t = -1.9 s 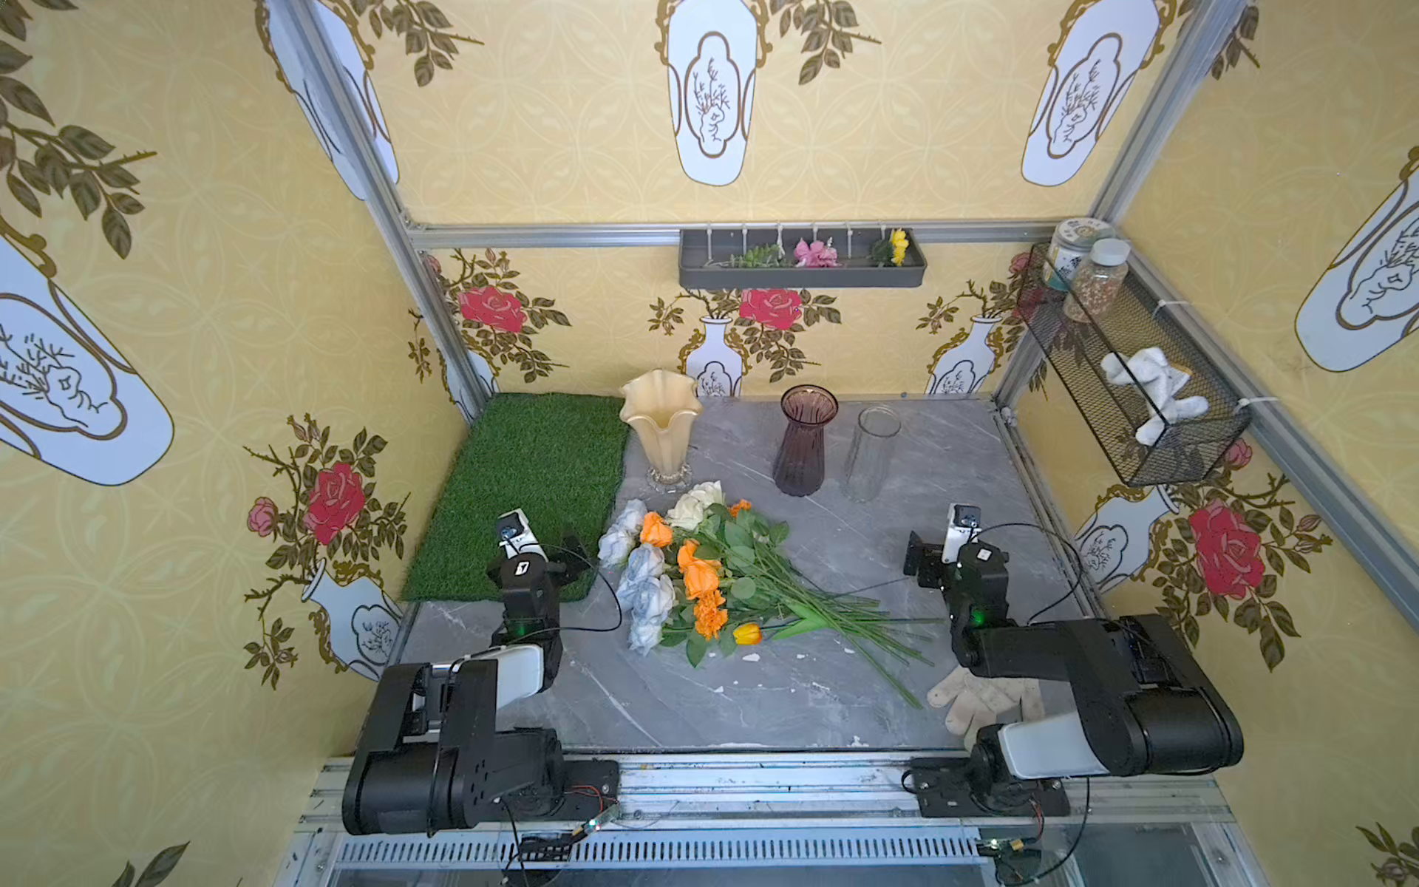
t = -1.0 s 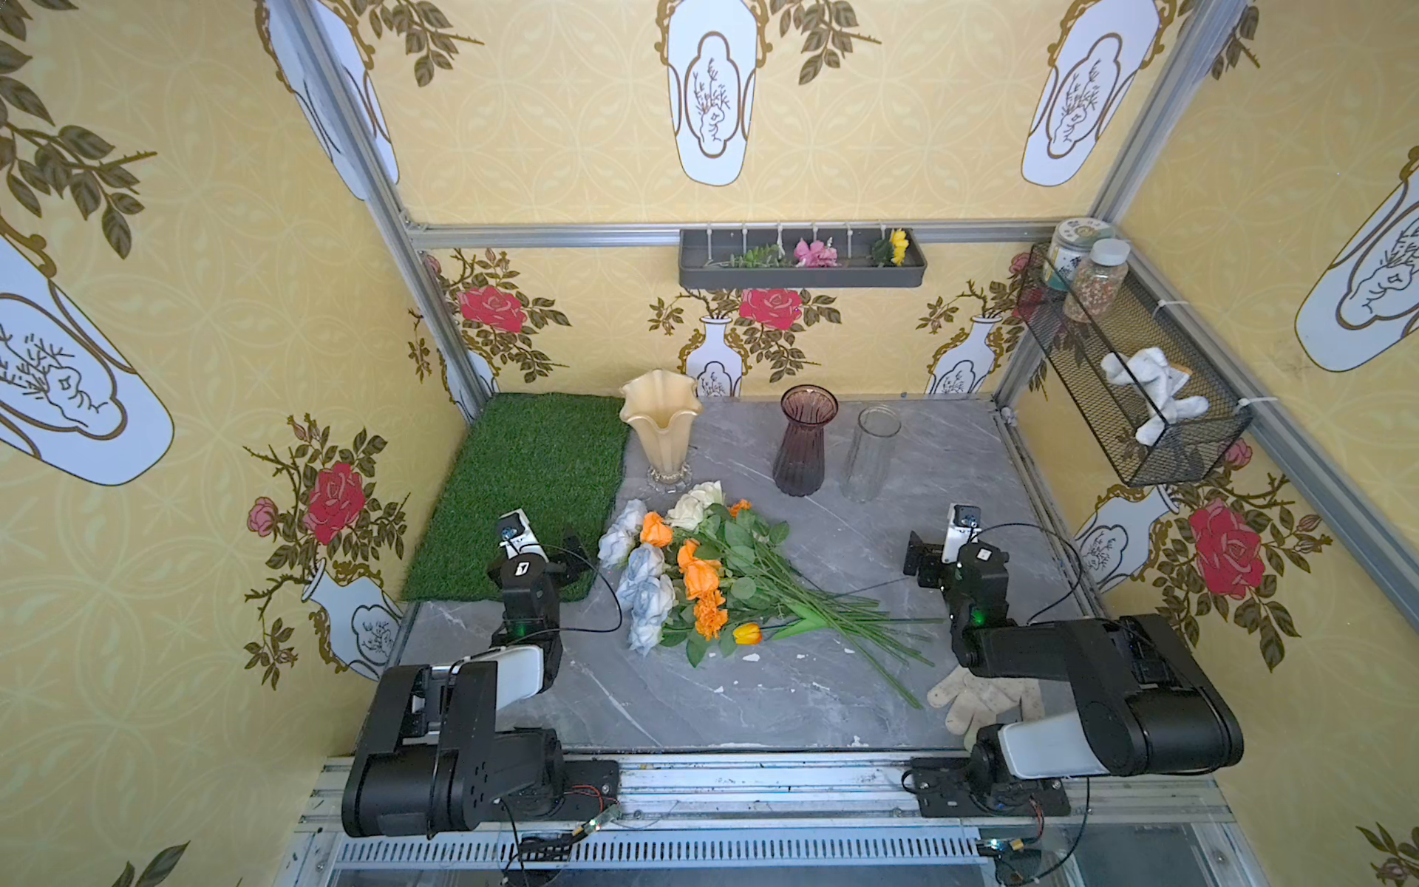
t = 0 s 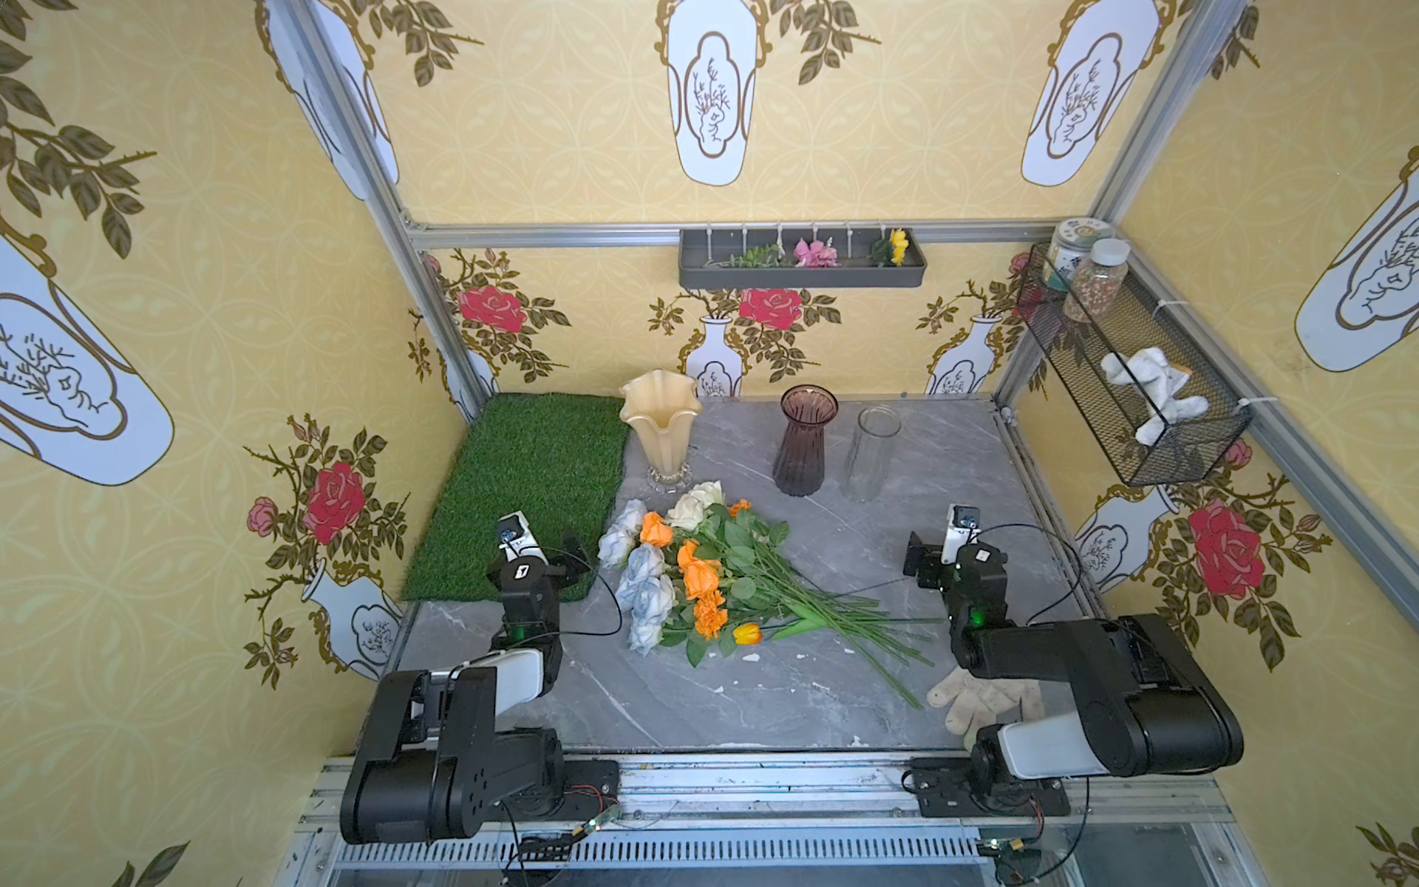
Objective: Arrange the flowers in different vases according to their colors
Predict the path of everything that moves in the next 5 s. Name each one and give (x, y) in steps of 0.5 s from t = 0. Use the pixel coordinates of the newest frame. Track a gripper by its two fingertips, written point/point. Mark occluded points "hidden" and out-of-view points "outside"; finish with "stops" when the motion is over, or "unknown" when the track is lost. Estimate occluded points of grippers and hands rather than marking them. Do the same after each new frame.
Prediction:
white rose: (767, 550) (767, 550) (767, 550) (767, 550) (767, 550) (767, 550) (767, 550) (774, 527) (799, 461) (923, 325) (993, 240)
robot's left gripper: (521, 548)/(573, 528) (488, 521)/(544, 488) (496, 568)/(537, 520) (571, 623)/(604, 573) (606, 599)/(640, 556) (618, 590)/(649, 554) (621, 585)/(655, 547) (620, 585)/(654, 547) (618, 587)/(651, 548) (623, 588)/(656, 551) (633, 582)/(664, 549)
robot's right gripper: (914, 534)/(967, 538) (917, 530)/(975, 534) (941, 463)/(998, 481) (814, 593)/(837, 589) (787, 579)/(807, 575) (792, 581)/(800, 579) (793, 583)/(800, 581) (792, 563)/(793, 562) (806, 511)/(807, 510) (891, 402)/(892, 402) (971, 287)/(972, 288)

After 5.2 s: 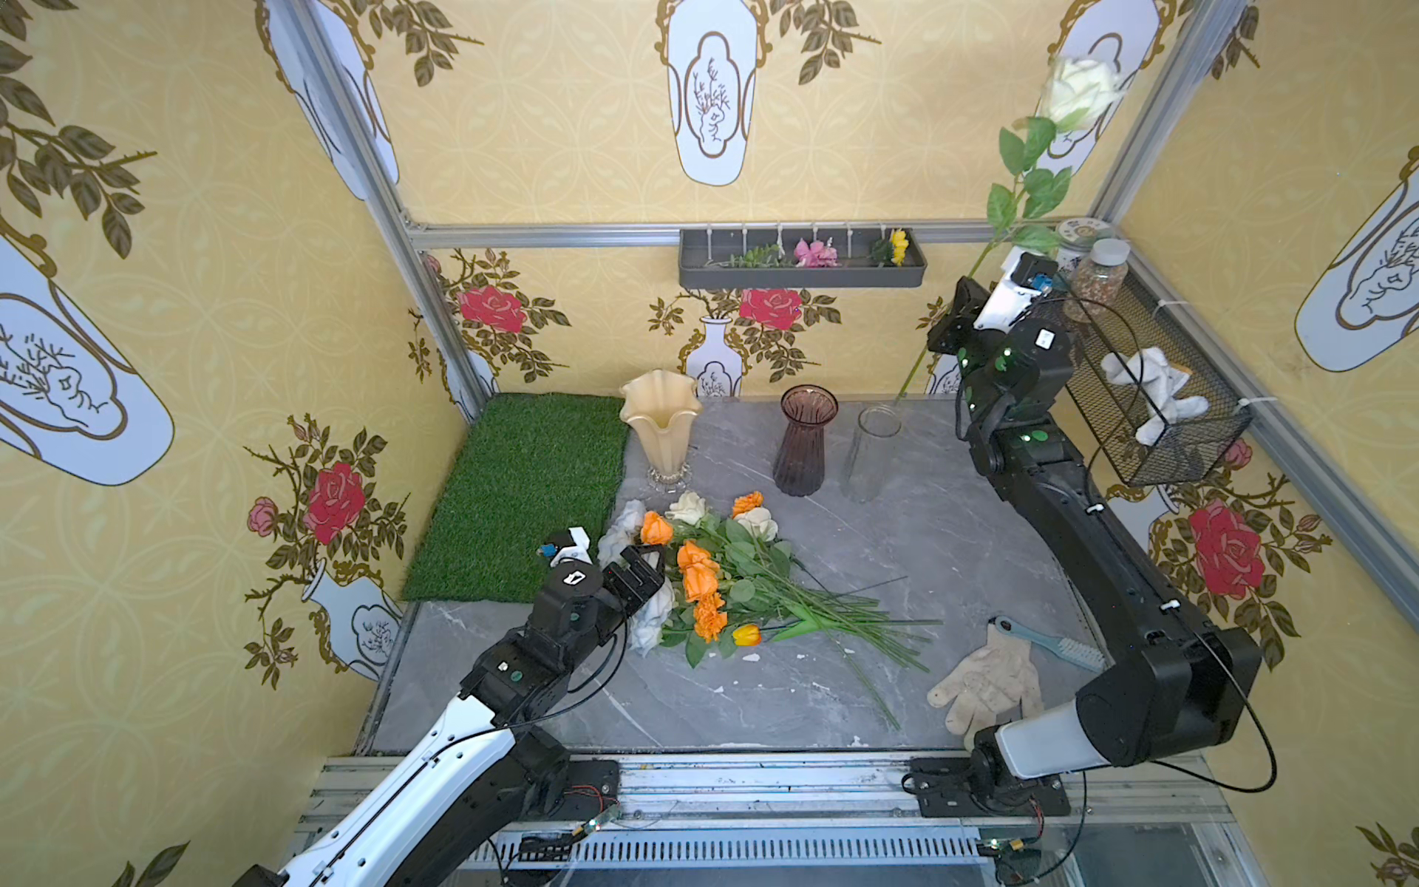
white rose: (1007, 220) (951, 290) (935, 319) (918, 348) stops
white rose: (754, 565) (754, 565) (754, 565) (754, 565) (754, 565) (754, 565) (754, 565) (754, 565) (754, 565) (754, 565) (766, 521)
robot's right gripper: (963, 280)/(965, 280) (924, 334)/(926, 334) (904, 369)/(918, 373) (918, 357)/(957, 369) (843, 466)/(877, 470) (776, 577)/(803, 572) (767, 574)/(780, 571) (760, 569)/(774, 563) (757, 569)/(770, 562) (759, 574)/(768, 569) (764, 549)/(765, 548)

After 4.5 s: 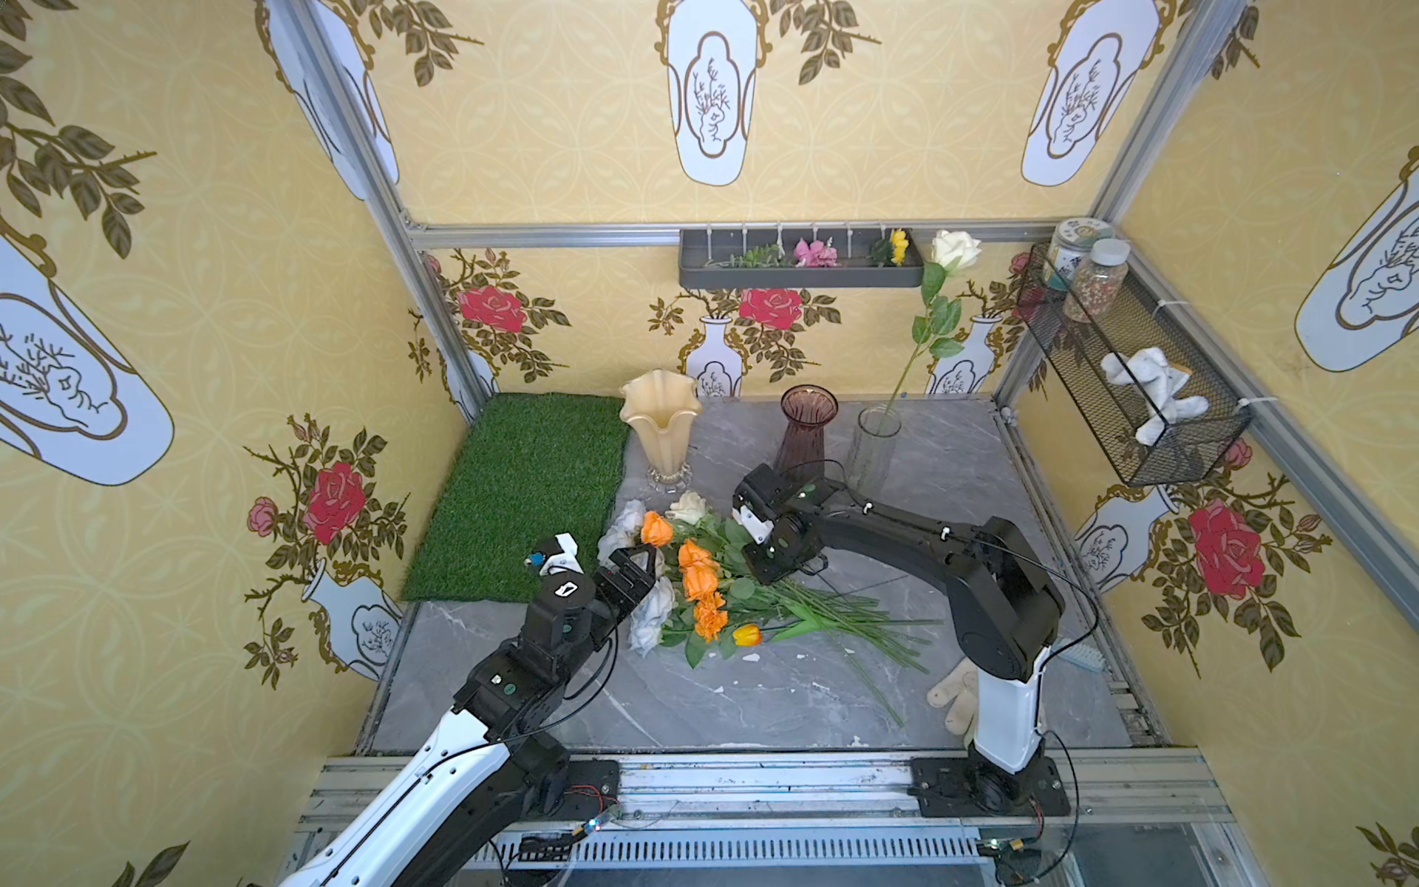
white rose: (754, 565) (766, 521) (804, 457) (936, 326) (1021, 265) (1002, 305) (988, 327) (964, 338) (937, 355) stops
robot's right gripper: (759, 574)/(768, 569) (764, 549)/(765, 548) (805, 477)/(806, 477) (915, 338)/(917, 338) (1005, 269)/(1007, 270) (985, 314)/(987, 315) (947, 314)/(981, 327) (919, 337)/(957, 346) (883, 355)/(927, 363) (868, 401)/(917, 408) (806, 549)/(832, 549)

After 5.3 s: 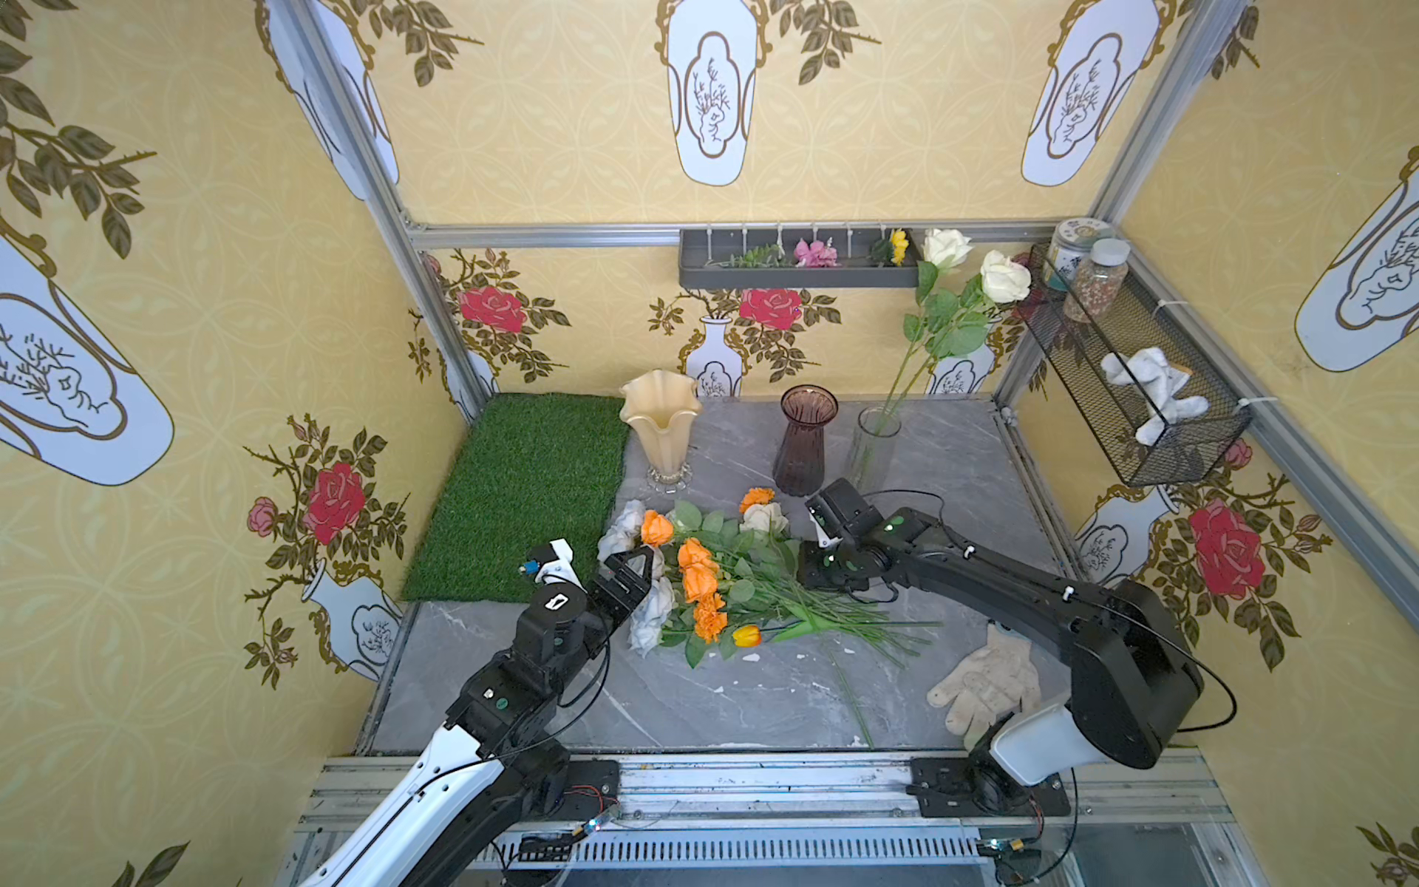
white rose: (805, 570) (805, 570) (809, 574) (845, 497) (881, 419) (920, 347) (974, 294) (945, 330) (916, 380) stops
robot's right gripper: (799, 576)/(813, 577) (789, 586)/(800, 587) (798, 594)/(803, 595) (780, 575)/(781, 575) (814, 496)/(816, 496) (914, 353)/(915, 353) (959, 313)/(961, 313) (938, 341)/(939, 341) (894, 347)/(936, 353) (855, 437)/(891, 441) (813, 539)/(844, 539)

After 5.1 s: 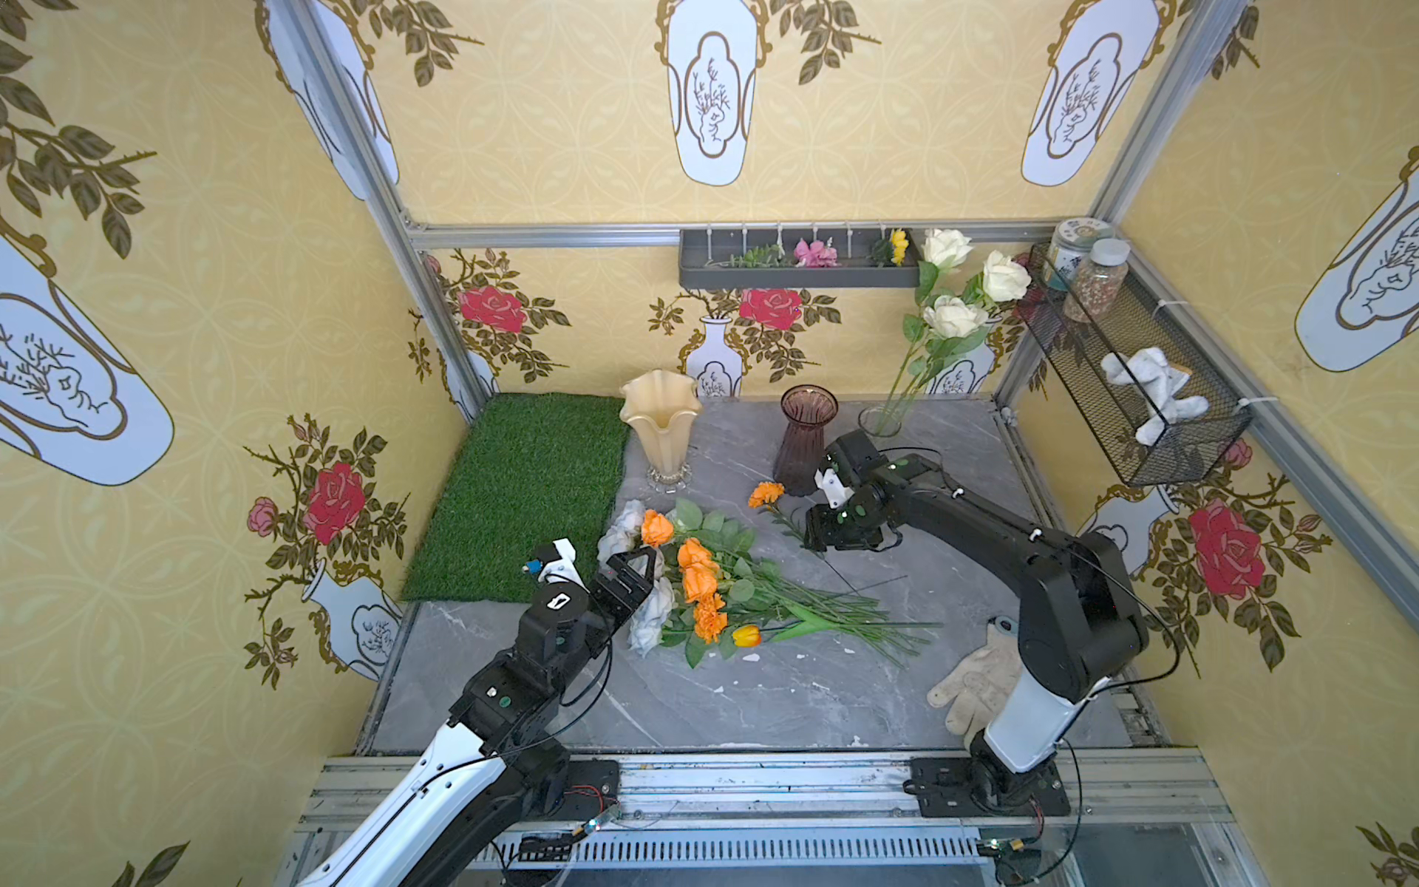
orange carnation: (798, 532) (798, 532) (785, 534) (792, 461) (805, 399) (818, 336) (821, 300) (782, 368) (777, 383) stops
robot's right gripper: (808, 543)/(839, 541) (803, 560)/(820, 556) (797, 552)/(798, 551) (802, 490)/(803, 489) (813, 356)/(814, 355) (813, 289)/(814, 289) (807, 325)/(809, 325) (767, 372)/(799, 361) (774, 366)/(821, 349) (824, 481)/(864, 478) (800, 597)/(826, 586)

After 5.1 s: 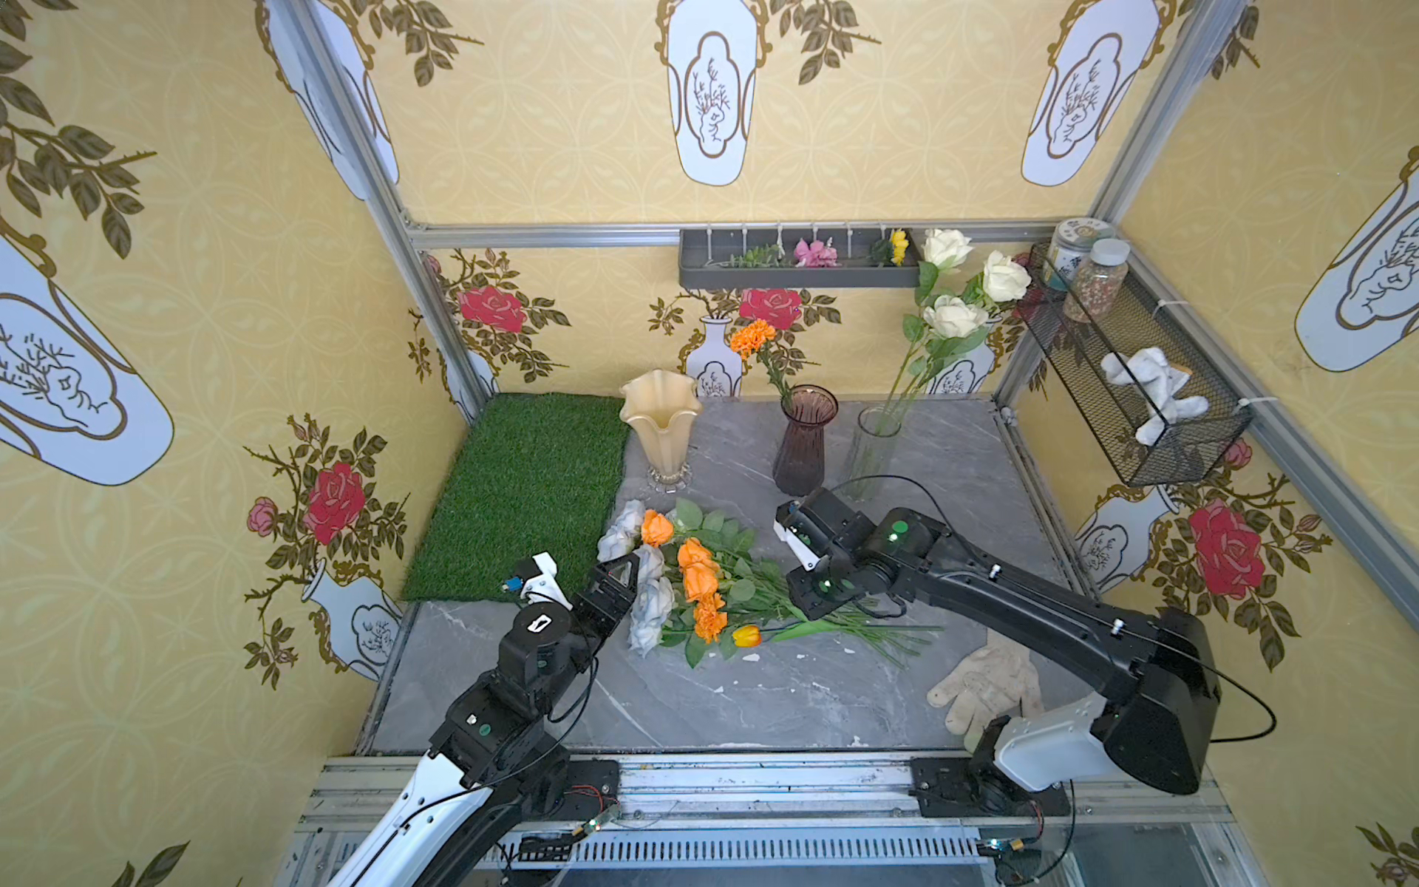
orange rose: (774, 597) (774, 597) (774, 596) (774, 588) (769, 560) (804, 437) (849, 256) (808, 303) (797, 351) (798, 366) (798, 366)
robot's right gripper: (793, 599)/(812, 588) (779, 599)/(790, 590) (780, 598)/(787, 591) (780, 596)/(781, 594) (781, 553)/(783, 552) (811, 440)/(812, 439) (848, 277)/(850, 276) (817, 313)/(819, 313) (791, 354)/(815, 348) (790, 360)/(828, 348) (781, 511)/(815, 503)

